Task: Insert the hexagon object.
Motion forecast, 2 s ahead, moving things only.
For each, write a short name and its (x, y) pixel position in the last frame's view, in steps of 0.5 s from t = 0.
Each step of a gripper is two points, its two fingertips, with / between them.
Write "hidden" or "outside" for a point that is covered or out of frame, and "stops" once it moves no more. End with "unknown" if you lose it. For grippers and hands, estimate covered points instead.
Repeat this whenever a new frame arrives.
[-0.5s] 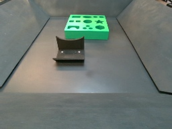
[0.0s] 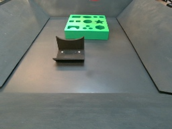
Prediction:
red hexagonal peg: hidden (99, 4) (101, 16) (100, 18) (102, 17)
robot gripper: outside (94, 2)/(105, 2) (96, 13)/(106, 14) (95, 15)/(106, 16) (97, 15)/(107, 15)

